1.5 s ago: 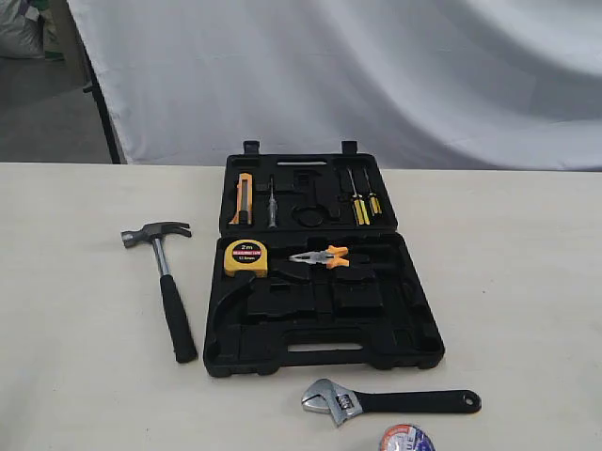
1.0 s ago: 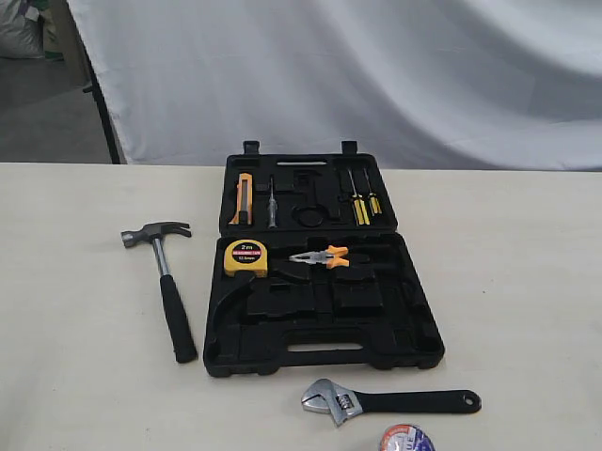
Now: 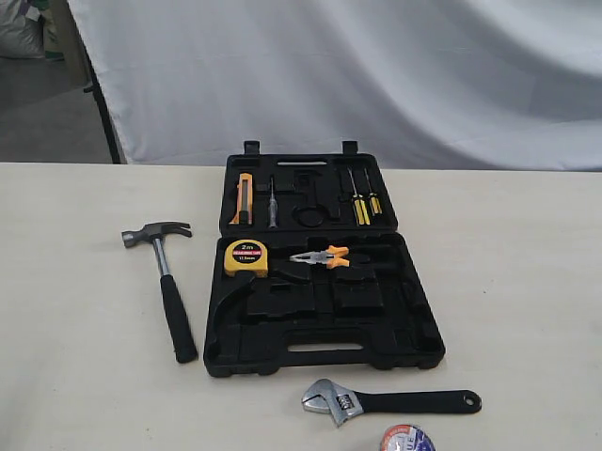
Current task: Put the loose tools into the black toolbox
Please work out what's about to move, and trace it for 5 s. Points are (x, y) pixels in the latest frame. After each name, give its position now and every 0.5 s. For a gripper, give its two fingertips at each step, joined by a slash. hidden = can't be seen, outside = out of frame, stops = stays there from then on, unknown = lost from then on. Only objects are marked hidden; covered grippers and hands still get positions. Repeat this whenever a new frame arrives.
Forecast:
roll of electrical tape: (407, 443) (407, 443) (407, 443) (407, 443) (399, 442) (390, 440) (377, 404) (341, 229) (322, 191) (314, 200) (310, 197)
robot's right gripper: outside outside outside outside/(485, 438) outside/(420, 427) outside/(422, 440) (356, 447)/(399, 416) (318, 217)/(358, 203) (298, 202)/(331, 192) (300, 214)/(332, 204) (295, 209)/(327, 199)

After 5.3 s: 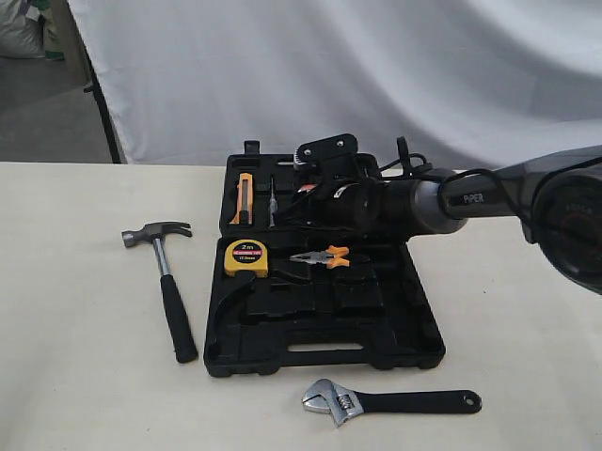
roll of electrical tape: (309, 197) hidden (313, 210) hidden hidden hidden (310, 209) stops
robot's right gripper: (293, 209)/(325, 199) (288, 202)/(339, 190) (312, 185)/(315, 185) (314, 199)/(315, 199) (313, 195)/(314, 195) (301, 204)/(301, 204) (333, 147)/(334, 147) (366, 157)/(366, 157) (285, 354)/(329, 317) outside/(351, 375) (309, 449)/(344, 381)

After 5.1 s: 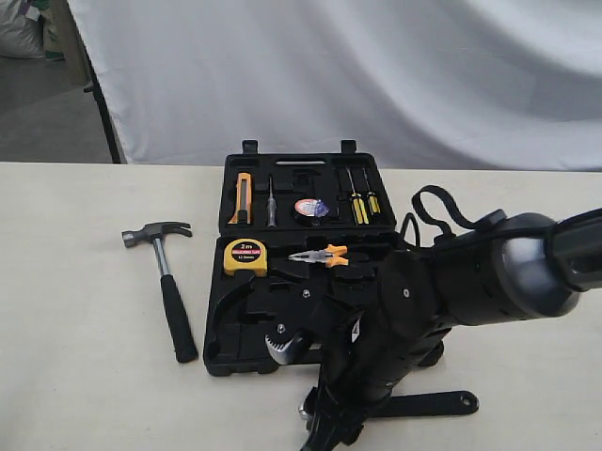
black-handled adjustable wrench: (382, 407) (363, 444) (347, 425) (344, 350) (329, 292) (329, 282) (330, 283) (330, 283) (330, 282) (328, 285) (327, 286)
robot's right gripper: (313, 440)/(340, 388) outside/(316, 425) (275, 446)/(298, 404) (273, 343)/(299, 312) (255, 275)/(278, 249) (269, 285)/(289, 260) (276, 293)/(294, 267) (271, 287)/(289, 263) (269, 284)/(289, 261) (261, 294)/(297, 257) (278, 268)/(278, 267)

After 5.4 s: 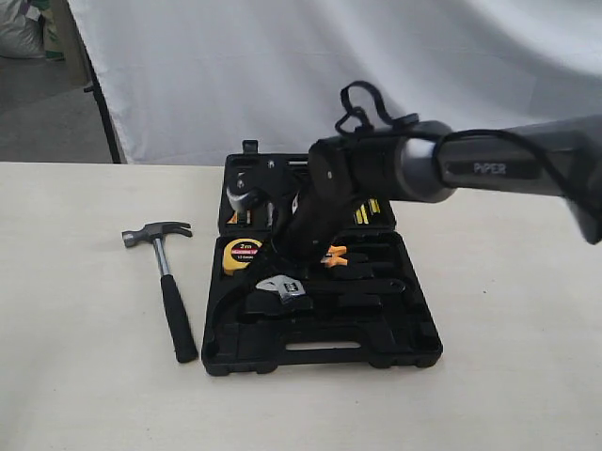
black-handled claw hammer: (167, 284) (167, 284) (167, 284) (167, 284) (167, 284) (167, 284) (164, 283) (151, 291) (151, 335) (150, 338) (146, 357)
robot's right gripper: (280, 264)/(280, 264) (302, 201)/(302, 201) (345, 289)/(345, 289) (341, 268)/(341, 268) (274, 248)/(274, 248) (175, 288)/(198, 281) (125, 333)/(176, 307) (145, 329)/(157, 321) (159, 399)/(171, 389) (99, 320)/(157, 288) (130, 368)/(170, 336)

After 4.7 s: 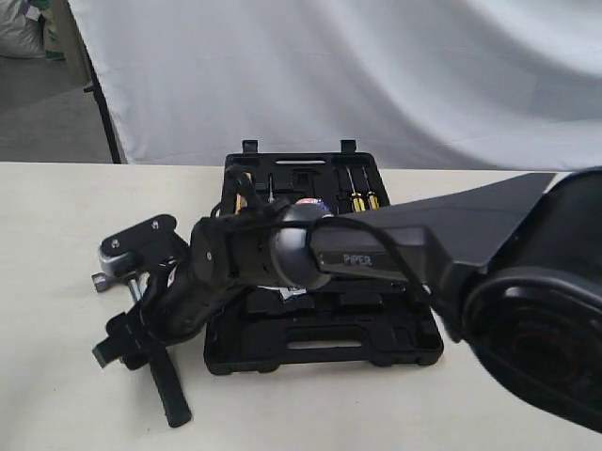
black-handled claw hammer: (150, 338) (144, 369) (180, 404) (246, 442) (262, 449) (271, 449) (273, 449) (273, 449) (273, 449) (273, 449) (278, 448)
robot's right gripper: (114, 351)/(171, 315) (139, 380)/(162, 361) (179, 447)/(196, 428) outside outside outside outside/(329, 428) (223, 435)/(273, 362) (177, 402)/(231, 339) (205, 441)/(253, 372) (224, 442)/(249, 402)

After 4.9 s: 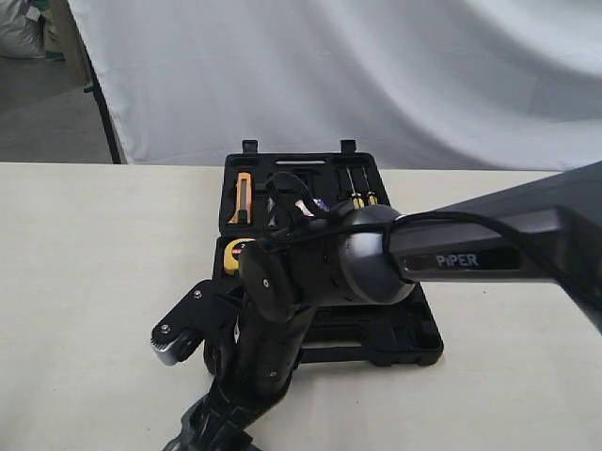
black-handled claw hammer: (273, 449) (299, 439) (314, 410) (313, 353) (312, 308) (312, 318) (312, 329) (312, 329) (312, 327) stops
open black toolbox: (317, 267) (317, 266) (317, 266) (317, 266) (317, 266) (315, 273) (313, 281) stops
robot's right gripper: outside/(259, 392) outside/(257, 437) (263, 373)/(270, 355) (266, 307)/(270, 291) (245, 302)/(246, 287) (259, 318)/(259, 303) (244, 346)/(242, 330) (244, 346)/(242, 330) (243, 365)/(235, 277) (269, 243)/(270, 238) (304, 345)/(304, 344)

